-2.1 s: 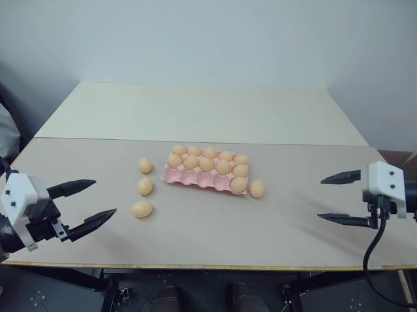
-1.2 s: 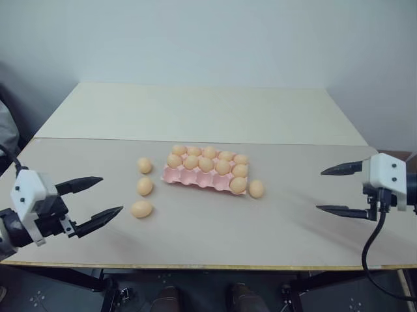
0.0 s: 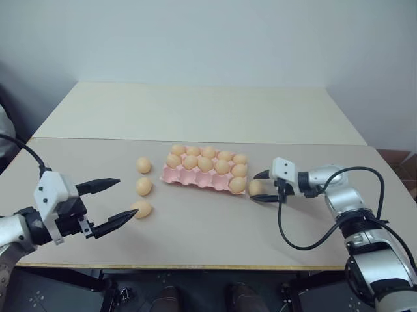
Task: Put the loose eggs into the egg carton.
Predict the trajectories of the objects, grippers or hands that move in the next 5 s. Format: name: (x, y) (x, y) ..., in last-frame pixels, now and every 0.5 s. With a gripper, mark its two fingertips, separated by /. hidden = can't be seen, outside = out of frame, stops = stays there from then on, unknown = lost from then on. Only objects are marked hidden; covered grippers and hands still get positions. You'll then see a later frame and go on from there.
light brown egg: (256, 189) (265, 187) (225, 173) (219, 181) (221, 181) (221, 181) (221, 181) (221, 181) (223, 181) stops
light brown egg: (142, 209) (142, 209) (140, 209) (140, 209) (142, 209) (142, 209) (142, 209) (142, 209) (148, 205) (169, 189) (191, 177)
left gripper: (121, 180)/(139, 209) (123, 181)/(141, 210) (133, 181)/(150, 209) (131, 187)/(148, 216) (113, 194)/(134, 221) (96, 197)/(119, 221) (100, 196)/(124, 216) (131, 200)/(151, 216) (150, 194)/(168, 209) (168, 180)/(185, 194) (187, 168)/(203, 181)
right gripper: (253, 178)/(250, 197) (262, 178)/(260, 195) (223, 163)/(220, 183) (216, 167)/(212, 192) (233, 168)/(233, 199) (256, 185)/(259, 219) (259, 187)/(260, 221) (259, 182)/(258, 216) (262, 180)/(259, 213) (267, 179)/(263, 212) (273, 179)/(265, 212)

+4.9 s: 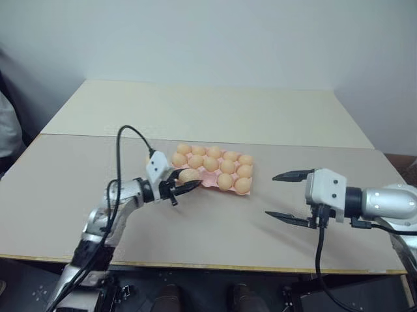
light brown egg: (190, 177) (196, 177) (203, 177) (208, 177) stops
light brown egg: hidden hidden hidden hidden hidden (151, 184) (151, 184) (151, 185) (160, 165) (191, 166) (192, 174)
left gripper: (186, 169)/(203, 181) (189, 166)/(204, 183) (191, 164)/(204, 185) (168, 167)/(183, 188) (133, 173)/(154, 191) (126, 171)/(149, 184) (146, 175)/(167, 185) (150, 177)/(166, 182) (166, 155)/(176, 164) (196, 156)/(205, 165) (191, 151)/(207, 168)
right gripper: (272, 179)/(265, 212) (278, 178)/(269, 211) (284, 177)/(273, 210) (284, 179)/(275, 212) (280, 179)/(275, 214) (277, 177)/(274, 213) (279, 179)/(276, 214) (283, 177)/(278, 212) (283, 177)/(278, 213) (281, 181)/(273, 215) (284, 179)/(275, 213)

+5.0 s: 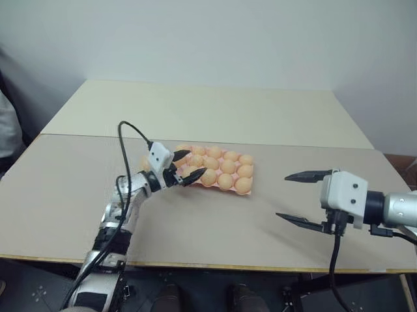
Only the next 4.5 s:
light brown egg: (149, 163) (149, 164) (151, 163) (151, 163) (150, 163) (150, 163) (158, 159) (168, 164) (177, 171) (175, 171)
left gripper: (191, 151)/(207, 168) (118, 170)/(141, 183) (92, 173)/(121, 185) (115, 161)/(140, 171) (143, 147)/(165, 155) (147, 154)/(164, 161) (157, 151)/(172, 158) (167, 152)/(183, 162) (176, 153)/(193, 168) (149, 163)/(168, 186)
right gripper: (284, 179)/(275, 213) (278, 175)/(272, 211) (273, 176)/(270, 210) (276, 177)/(271, 211) (279, 178)/(273, 213) (282, 178)/(275, 212) (284, 175)/(276, 209) (284, 175)/(276, 209) (285, 176)/(275, 210) (288, 174)/(281, 208)

